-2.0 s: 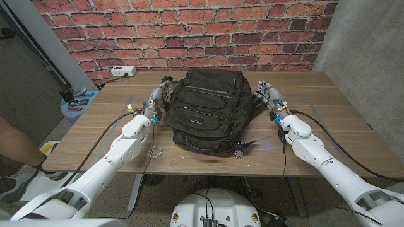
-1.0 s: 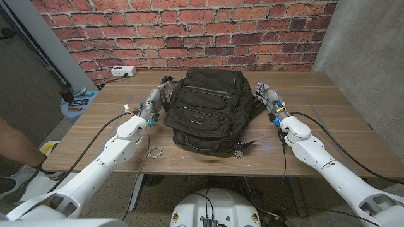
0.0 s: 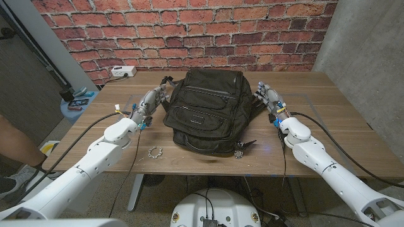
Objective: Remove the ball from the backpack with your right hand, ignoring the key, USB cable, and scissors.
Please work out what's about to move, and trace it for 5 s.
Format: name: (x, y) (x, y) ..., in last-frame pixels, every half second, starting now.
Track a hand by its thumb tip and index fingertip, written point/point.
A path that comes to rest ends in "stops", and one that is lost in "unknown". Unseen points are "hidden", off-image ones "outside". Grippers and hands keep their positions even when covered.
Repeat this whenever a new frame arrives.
left robot hand: (169, 98)/(167, 86) (166, 96)/(165, 84) (165, 95)/(164, 83) (165, 96)/(165, 84) (165, 97)/(165, 85) (165, 96)/(165, 85) (164, 96)/(164, 85) (162, 99)/(163, 84) (162, 103)/(163, 84) (163, 109)/(164, 88) (163, 113)/(165, 90)
right robot hand: (254, 94)/(259, 83) (254, 93)/(259, 82) (255, 92)/(260, 81) (256, 91)/(261, 80) (257, 91)/(262, 80) (258, 90)/(263, 80) (259, 90)/(264, 80) (259, 90)/(265, 80) (260, 89)/(267, 80) stops

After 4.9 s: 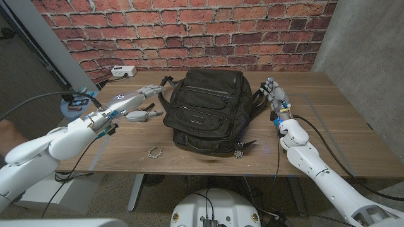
left robot hand: (163, 113)/(165, 90) (163, 116)/(166, 92) (163, 119)/(168, 93) (162, 122)/(167, 96) (158, 123)/(165, 97) (156, 123)/(164, 98) (157, 122)/(165, 99) (158, 122)/(165, 100) (160, 124)/(167, 102) (163, 127)/(169, 104) (164, 126)/(170, 105)
right robot hand: (261, 89)/(270, 79) (262, 90)/(271, 80) (263, 91)/(273, 82) (265, 91)/(275, 83) (266, 91)/(276, 83) (267, 91)/(278, 83) (268, 91)/(279, 83) (270, 90)/(281, 83) (271, 91)/(282, 83) stops

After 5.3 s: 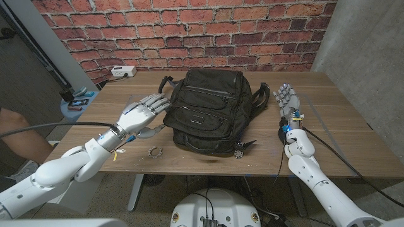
left robot hand: (165, 125)/(170, 104) (165, 125)/(170, 103) (165, 125)/(170, 107) (166, 123)/(169, 109) (168, 121)/(169, 110) (169, 118)/(170, 109) (169, 115)/(169, 107) (169, 112)/(169, 103) (169, 108)/(169, 101) (172, 102)/(170, 93) (175, 96)/(174, 89)
right robot hand: (274, 93)/(284, 85) (273, 93)/(284, 85) (273, 94)/(284, 86) (272, 94)/(282, 86) (271, 94)/(281, 86) (270, 94)/(280, 85) (269, 94)/(278, 85) (267, 94)/(277, 85) (266, 93)/(275, 84) (264, 93)/(273, 83) (261, 93)/(269, 83)

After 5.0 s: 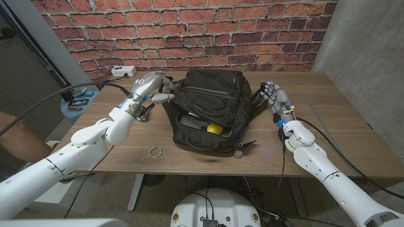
left robot hand: (175, 96)/(174, 89) (176, 92)/(174, 84) (177, 87)/(175, 80) (179, 83)/(176, 77) (180, 80)/(177, 75) (182, 77)/(179, 73) (184, 74)/(180, 70) (185, 71)/(182, 68) (185, 68)/(182, 65) (185, 64)/(182, 61) (186, 61)/(182, 59)
right robot hand: (261, 93)/(269, 83) (259, 93)/(266, 83) (258, 95)/(264, 84) (260, 96)/(265, 86) (263, 98)/(266, 88) (264, 101)/(266, 89) (263, 103)/(266, 91) (262, 105)/(265, 93) (263, 108)/(265, 97) (264, 113)/(263, 101) (263, 116)/(260, 104)

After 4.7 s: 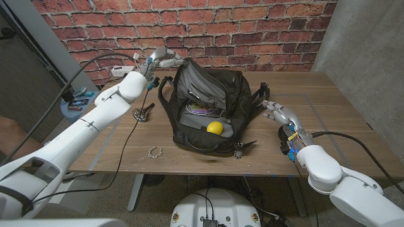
right robot hand: (264, 114)/(263, 102) (263, 117)/(259, 105) (259, 118)/(255, 106) (254, 117)/(248, 107) (245, 113)/(238, 110) (236, 114)/(230, 112) (225, 117)/(223, 112) (219, 119)/(219, 112) (216, 120)/(217, 112) (213, 121)/(214, 112) (210, 120)/(211, 111)

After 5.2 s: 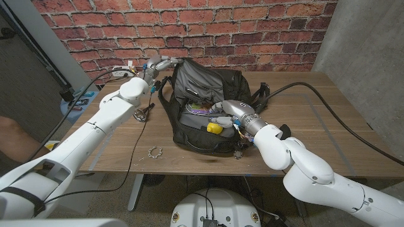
right robot hand: (209, 120)/(210, 110) (205, 122)/(207, 110) (202, 124)/(204, 112) (200, 126)/(201, 113) (202, 128)/(202, 115) (204, 130)/(204, 117) (206, 131)/(206, 118) (208, 133)/(208, 120) stops

